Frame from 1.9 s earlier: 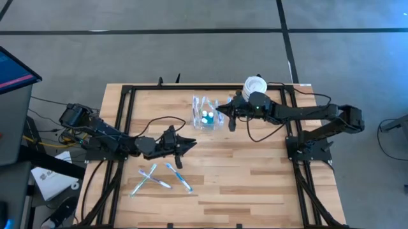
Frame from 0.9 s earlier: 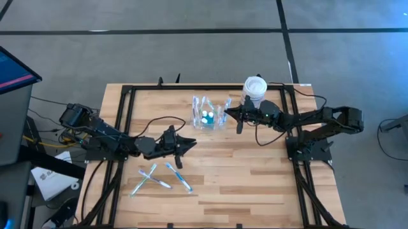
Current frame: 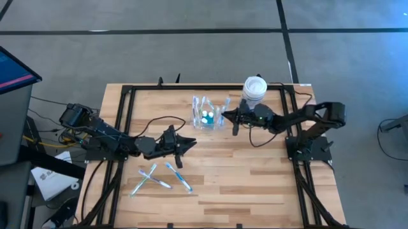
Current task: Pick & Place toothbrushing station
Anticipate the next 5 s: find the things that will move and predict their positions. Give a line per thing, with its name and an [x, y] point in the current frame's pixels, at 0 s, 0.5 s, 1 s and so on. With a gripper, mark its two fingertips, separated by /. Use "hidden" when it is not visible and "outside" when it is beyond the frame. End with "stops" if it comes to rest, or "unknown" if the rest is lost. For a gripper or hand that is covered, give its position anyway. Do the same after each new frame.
robot's left gripper: [196, 140]/[197, 142] [196, 140]/[197, 142] [196, 140]/[197, 142] [194, 147]/[194, 150] [186, 162]/[186, 165] [170, 174]/[170, 176] [161, 182]/[161, 183] [157, 182]/[157, 183] [153, 181]/[153, 181] [166, 178]/[166, 179] [167, 181]/[167, 181]
robot's right gripper: [222, 113]/[222, 113] [221, 115]/[222, 113] [221, 114]/[223, 109] [226, 114]/[228, 109] [227, 124]/[228, 119] [227, 129]/[227, 124] stops

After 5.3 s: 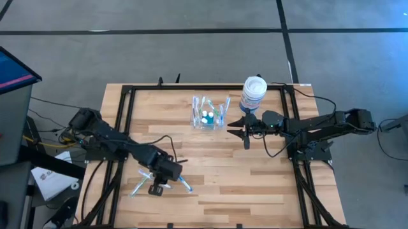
purple and white toothbrush: [156, 179] hidden hidden hidden hidden hidden [169, 173] [187, 160] [193, 148] [201, 146] [202, 146]
robot's left gripper: [165, 183]/[165, 183] [164, 180]/[162, 184] [163, 181]/[161, 186] [163, 180]/[161, 186] [162, 179]/[160, 184] [162, 181]/[162, 182] [176, 171]/[176, 172] [190, 157]/[190, 158] [198, 144]/[198, 144] [206, 141]/[206, 142] [207, 141]/[208, 142]
robot's right gripper: [227, 130]/[227, 125] [227, 130]/[227, 125] [227, 130]/[227, 126] [227, 130]/[227, 126] [227, 130]/[227, 126] [227, 130]/[227, 126] [227, 135]/[227, 130] [225, 140]/[225, 134] [225, 147]/[225, 143] [215, 156]/[214, 153] [203, 160]/[203, 158]

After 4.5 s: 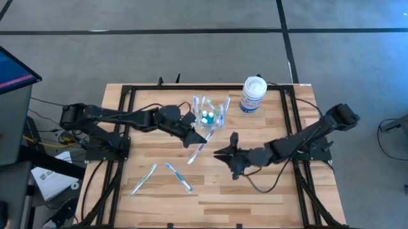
purple and white toothbrush: [201, 146] [202, 146] [202, 147] [203, 147] [203, 148] [203, 149] [205, 149] [210, 151] [214, 150] [219, 141] [222, 130]
robot's left gripper: [206, 141]/[206, 142] [207, 141]/[208, 142] [207, 143]/[207, 143] [207, 143]/[207, 143] [207, 144]/[207, 144] [207, 144]/[208, 144] [208, 143]/[208, 145] [204, 142]/[204, 144] [197, 141]/[196, 143] [194, 142]/[193, 144] [193, 145]/[193, 148]
robot's right gripper: [215, 156]/[214, 153] [203, 160]/[203, 158] [199, 159]/[198, 156] [199, 154]/[198, 152] [198, 152]/[196, 150] [197, 153]/[197, 153] [198, 156]/[197, 155] [200, 153]/[200, 153] [209, 152]/[209, 151] [213, 140]/[213, 140] [219, 127]/[219, 127]

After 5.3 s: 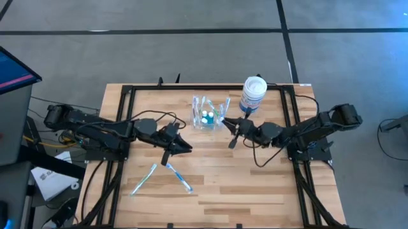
robot's left gripper: [193, 149]/[192, 151] [192, 153]/[191, 155] [191, 157]/[190, 159] [191, 157]/[190, 160] [191, 157]/[190, 160] [191, 157]/[190, 160] [191, 157]/[190, 160] [191, 157]/[190, 160] [187, 164]/[186, 166] [178, 172]/[177, 175] [170, 170]/[169, 172]
robot's right gripper: [221, 119]/[221, 119] [219, 113]/[219, 112] [217, 113]/[217, 113] [216, 114]/[216, 114] [216, 116]/[217, 114] [216, 115]/[217, 113] [220, 113]/[221, 111] [223, 114]/[226, 110] [225, 120]/[229, 113] [225, 124]/[228, 118] [225, 124]/[228, 118]

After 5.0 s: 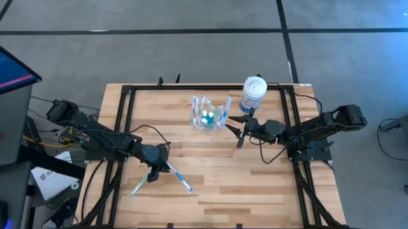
robot's left gripper: [170, 170]/[169, 172] [168, 166]/[168, 169] [164, 161]/[164, 167] [164, 158]/[164, 164] [165, 160]/[165, 166] [167, 159]/[167, 164] [168, 161]/[168, 161] [168, 162]/[168, 162] [168, 160]/[168, 164] [171, 161]/[171, 162] [173, 161]/[173, 161]

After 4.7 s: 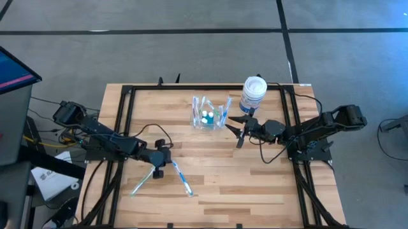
blue and white toothbrush: [182, 178] [187, 177] [193, 169] [200, 159] [203, 144] [210, 138] stops
robot's left gripper: [172, 162]/[172, 162] [178, 160]/[178, 160] [190, 155]/[190, 155] [197, 150]/[197, 150] [202, 139]/[202, 139] [207, 129]/[207, 129] [211, 129]/[211, 129] [211, 129]/[211, 129] [211, 130]/[211, 130] [211, 129]/[211, 130] [205, 132]/[205, 135]
robot's right gripper: [225, 124]/[228, 118] [225, 124]/[228, 118] [224, 131]/[225, 124] [221, 137]/[221, 131] [220, 140]/[220, 133] [219, 140]/[219, 133] [212, 143]/[212, 136] [211, 141]/[211, 136] stops

